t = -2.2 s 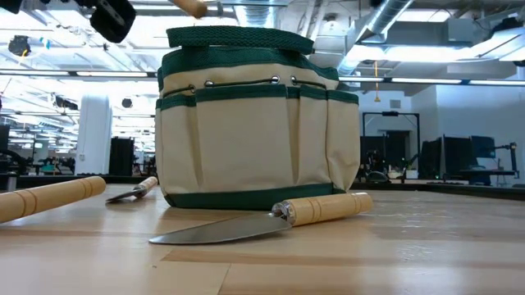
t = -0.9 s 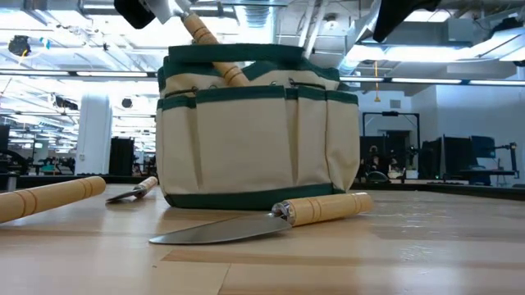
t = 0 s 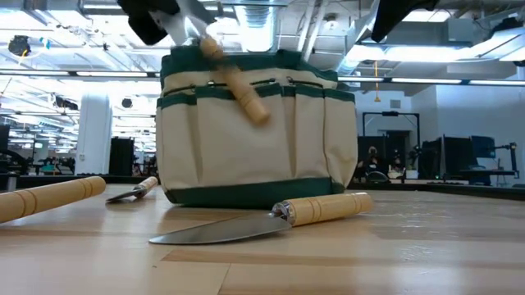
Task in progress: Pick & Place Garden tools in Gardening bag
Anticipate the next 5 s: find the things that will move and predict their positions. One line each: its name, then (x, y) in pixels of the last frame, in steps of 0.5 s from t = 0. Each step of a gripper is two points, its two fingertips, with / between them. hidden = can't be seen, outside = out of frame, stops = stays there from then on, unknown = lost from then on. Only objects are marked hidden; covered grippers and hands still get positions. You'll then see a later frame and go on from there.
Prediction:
beige and green gardening bag: (257, 127) (257, 127) (256, 126) (256, 126) (255, 129) (254, 129) (257, 128) (262, 128) (268, 129) stops
wide trowel with wooden handle: (208, 47) (194, 31) (196, 25) (190, 22) (166, 28) (170, 46) (190, 69) (210, 83) (218, 82) (214, 82) (211, 82)
robot's left gripper: (175, 7)/(175, 7) (159, 3)/(159, 3) outside outside outside (129, 16)/(129, 16) (152, 43)/(152, 43) (181, 54)/(181, 54) (197, 43)/(197, 43) (211, 33)/(205, 25) (222, 25)/(211, 7)

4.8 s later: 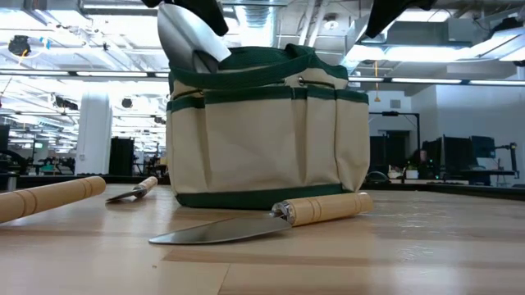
robot's left gripper: (223, 29)/(212, 12) outside outside outside outside outside outside outside outside outside (152, 80)/(151, 79)
robot's right gripper: (367, 35)/(367, 35) (368, 35)/(368, 35) outside (366, 40)/(366, 40) (335, 150)/(335, 150) (473, 89)/(472, 89) (342, 155)/(342, 155) (344, 166)/(344, 166) (325, 153)/(325, 153) (407, 55)/(407, 55) outside

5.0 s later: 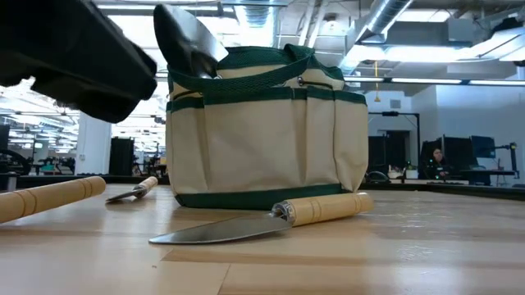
beige and green gardening bag: (267, 129) (267, 129) (267, 129) (272, 130) (284, 135) (295, 139) stops
wide trowel with wooden handle: (209, 82) (209, 82) (210, 82) (211, 83) hidden hidden hidden hidden (243, 116) stops
robot's left gripper: (152, 80)/(151, 79) (175, 68)/(175, 68) (204, 131)/(204, 131) (249, 153)/(249, 153) (270, 168)/(270, 168) (275, 169)/(275, 169) (276, 170)/(276, 170) (271, 186)/(271, 186) (249, 98)/(249, 98) (243, 21)/(243, 21) outside
robot's right gripper: outside outside outside (389, 0)/(389, 0) (393, 7)/(393, 7) (391, 10)/(391, 10) (386, 12)/(386, 12) (392, 14)/(392, 14) stops

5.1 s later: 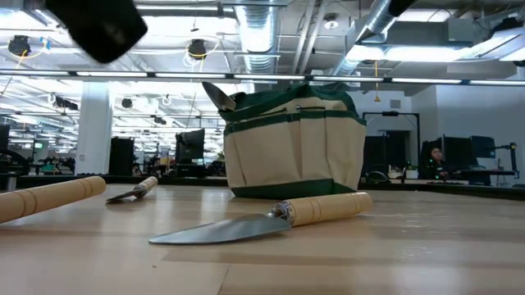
narrow trowel with wooden handle: (271, 219) (271, 219) (271, 219) (293, 213) (318, 207) (334, 204) stops
robot's left gripper: (144, 28)/(144, 28) (178, 146)/(178, 146) (211, 185)/(211, 185) (257, 214)/(257, 214) (280, 208)/(280, 208) (277, 170)/(277, 170) outside (167, 18)/(167, 18) (153, 21)/(153, 20) (156, 8)/(155, 8) (155, 37)/(155, 37)
robot's right gripper: (389, 12)/(389, 12) (381, 12)/(381, 12) (375, 45)/(375, 45) (374, 45)/(374, 45) (404, 30)/(403, 30) (416, 39)/(416, 39) (405, 65)/(405, 65) (395, 143)/(395, 143) (347, 121)/(347, 121) (352, 132)/(351, 132) (384, 158)/(376, 165)

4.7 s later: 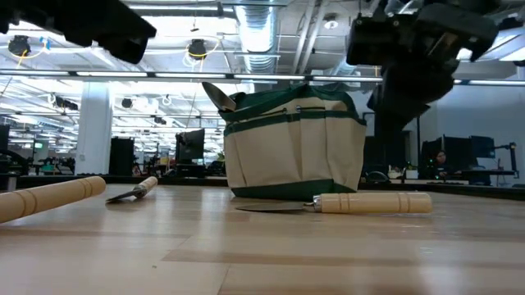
wide trowel with wooden handle: (240, 116) (240, 116) (230, 121) stops
narrow trowel with wooden handle: (337, 203) (337, 203) (345, 206) (359, 208) (381, 209) (383, 208) (393, 208) (419, 209) (445, 210) (450, 210) (449, 210)
robot's right gripper: (377, 145)/(375, 147) (365, 180)/(357, 187) (340, 197)/(337, 198) (381, 199)/(377, 199) (442, 200)/(434, 200) (439, 215)/(435, 212) (448, 215)/(446, 211) outside outside (491, 200)/(474, 189) (451, 208)/(440, 202)

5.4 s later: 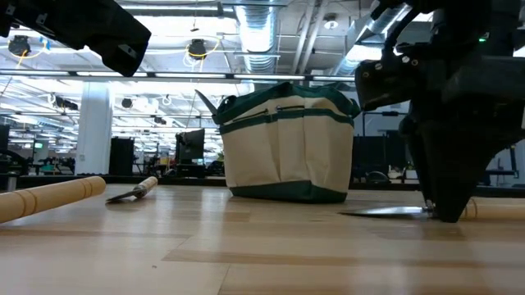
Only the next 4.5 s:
narrow trowel with wooden handle: (448, 211) (439, 179) (399, 82) (362, 49) (343, 52) (335, 58) (328, 63) (320, 68) (313, 72) (314, 68)
robot's right gripper: (447, 223)/(436, 217) (444, 222)/(439, 219) (385, 96)/(386, 98) (348, 38)/(353, 39) (334, 46)/(340, 47) (328, 55)/(334, 56) (323, 55)/(329, 56) (314, 66)/(320, 68) (297, 76)/(314, 79) (301, 69)/(317, 71)

